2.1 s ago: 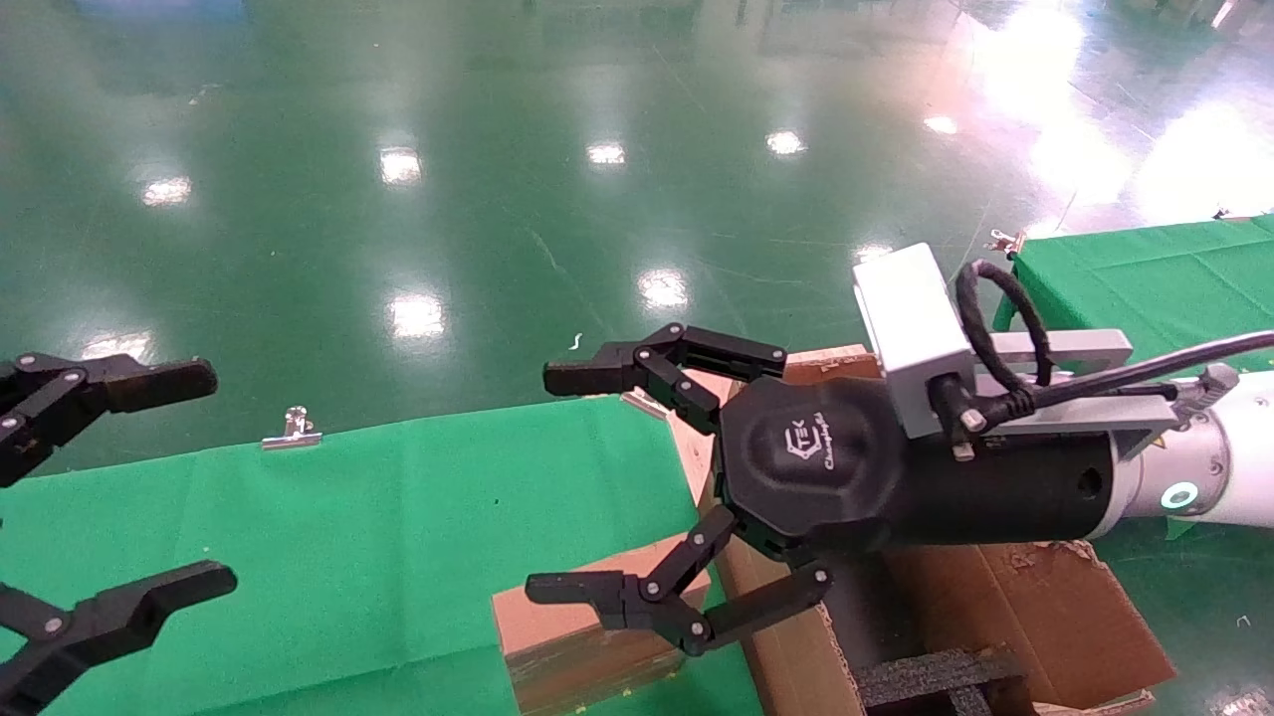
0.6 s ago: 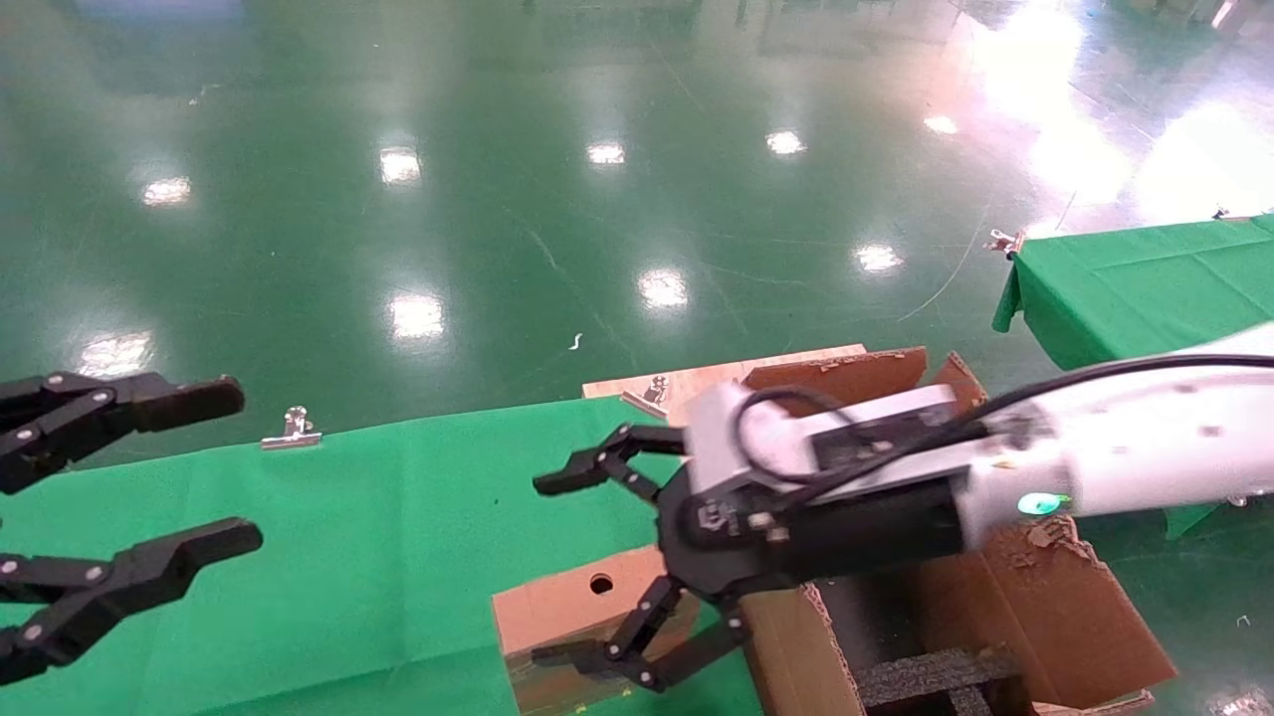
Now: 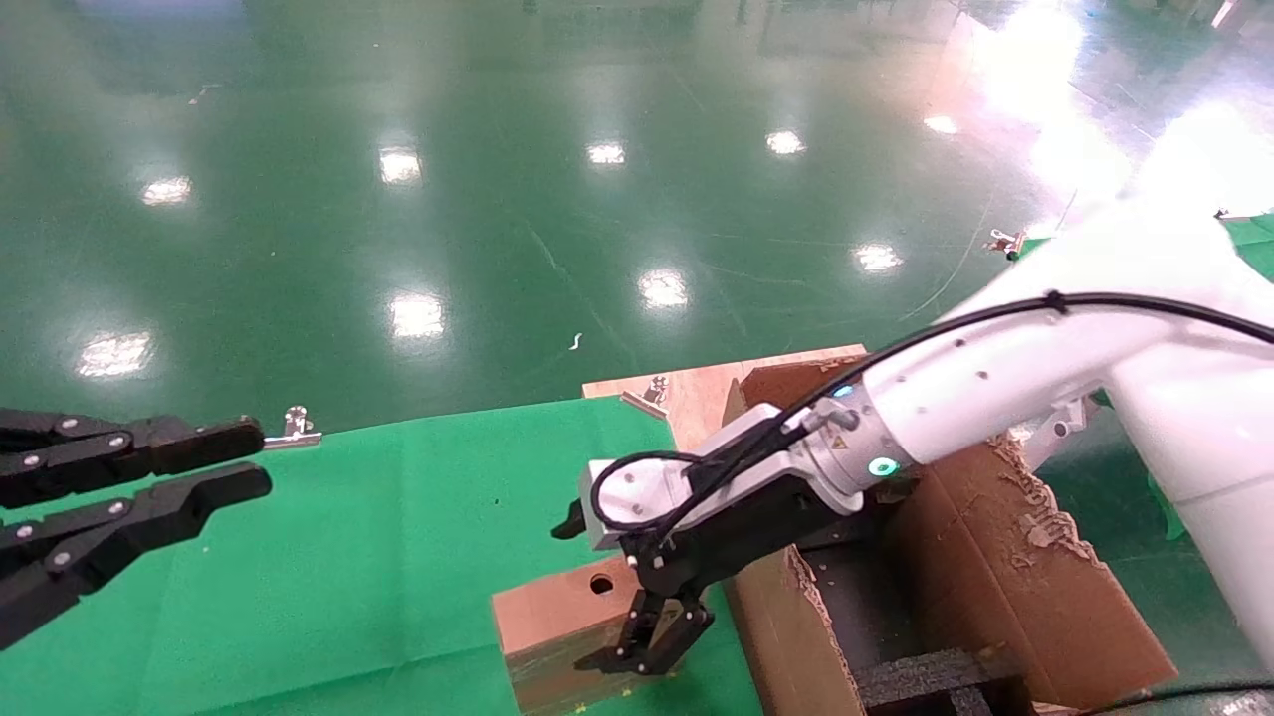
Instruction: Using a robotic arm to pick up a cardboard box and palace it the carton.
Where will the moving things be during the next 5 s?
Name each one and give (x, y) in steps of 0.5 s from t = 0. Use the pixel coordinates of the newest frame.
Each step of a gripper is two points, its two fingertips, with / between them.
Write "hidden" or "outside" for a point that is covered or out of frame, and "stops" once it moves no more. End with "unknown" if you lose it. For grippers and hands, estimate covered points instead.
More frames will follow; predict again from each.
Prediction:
small brown cardboard box: (601, 629) (601, 629) (601, 629) (602, 632) (605, 638) (598, 586) (641, 442) (784, 302) (871, 374) (957, 447) (983, 483)
robot's left gripper: (109, 508)/(102, 459) (110, 488)/(108, 476) (109, 488)/(108, 476) (108, 509)/(101, 457) (91, 557)/(76, 426) (68, 592)/(51, 410) stops
robot's right gripper: (590, 657)/(567, 554) (645, 646)/(607, 555) (667, 643)/(625, 556) (661, 641)/(624, 562) (648, 630)/(625, 580) (627, 579)/(617, 553) (648, 382)/(644, 356) (827, 303)/(828, 280) (1018, 402)/(1022, 382) (1038, 457)/(1042, 439) (1036, 451)/(1044, 437)

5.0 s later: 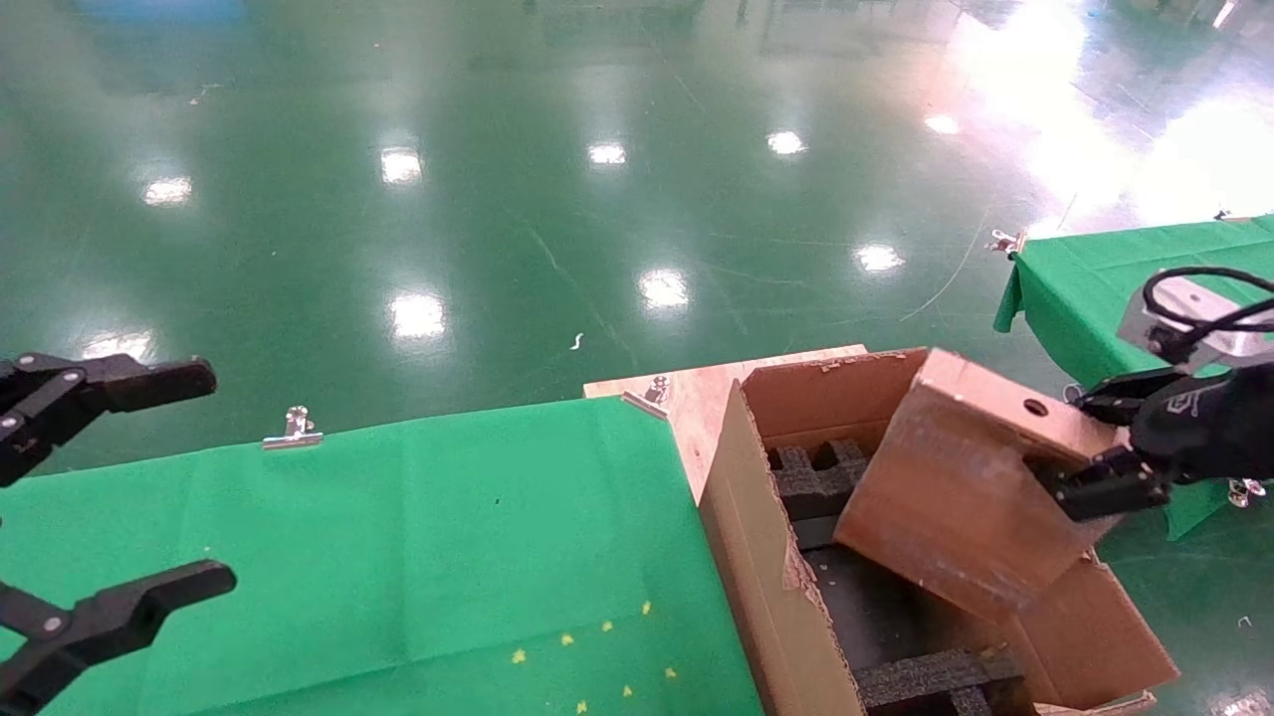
small brown cardboard box: (983, 483) (1009, 505) (1013, 518) (1014, 519) (1016, 520) (999, 531) (987, 538) (975, 544) (963, 551) (958, 567) (955, 579)
robot's right gripper: (1036, 451)/(1044, 437) (1049, 471)/(1061, 463) (1036, 494)/(1050, 488) (1039, 480)/(1054, 476) (1036, 490)/(1051, 487) (1023, 512)/(1038, 510) (1001, 521)/(1015, 518) (990, 527)/(1004, 525) (981, 541)/(995, 538) (975, 579)/(989, 576) (974, 592)/(988, 590)

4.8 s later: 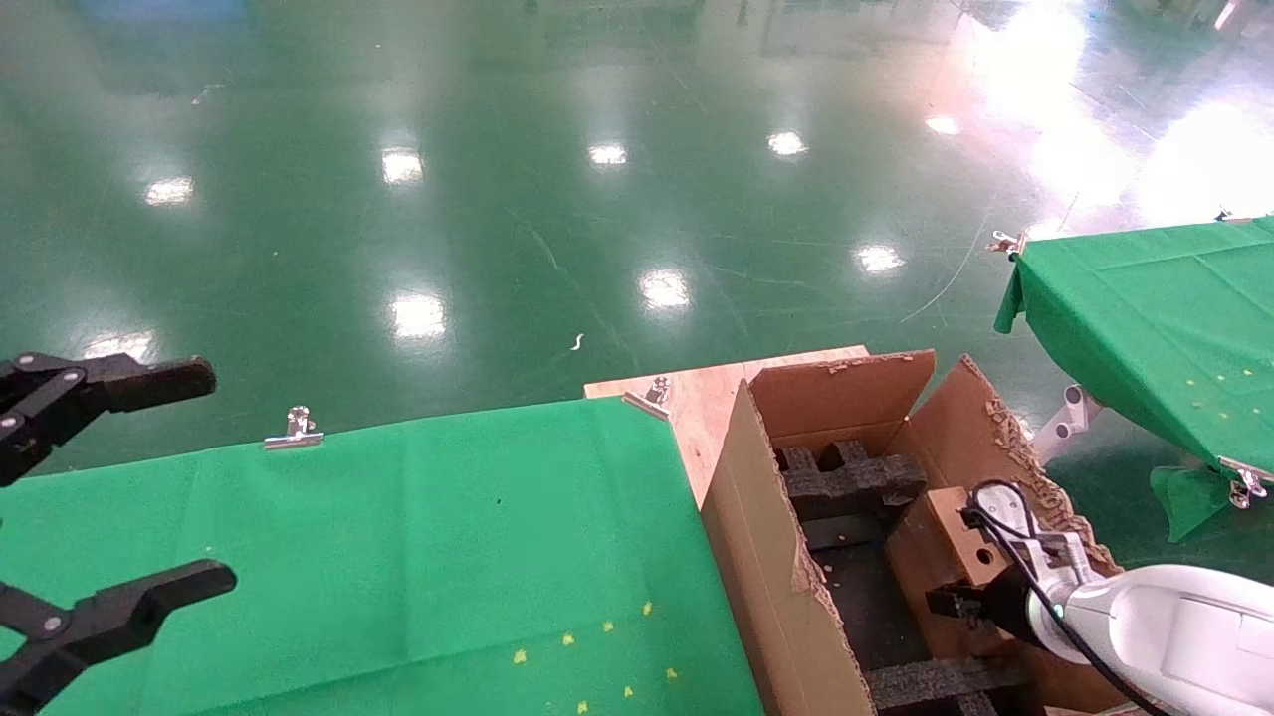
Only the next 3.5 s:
small brown cardboard box: (955, 577) (953, 583) (941, 594) (930, 599) stops
robot's right gripper: (974, 590)/(988, 587) (970, 589)/(989, 585) (949, 556)/(990, 548) (873, 423)/(933, 407) (756, 270)/(823, 247) (740, 261)/(807, 238) (725, 331)/(788, 305) (661, 424)/(716, 386)

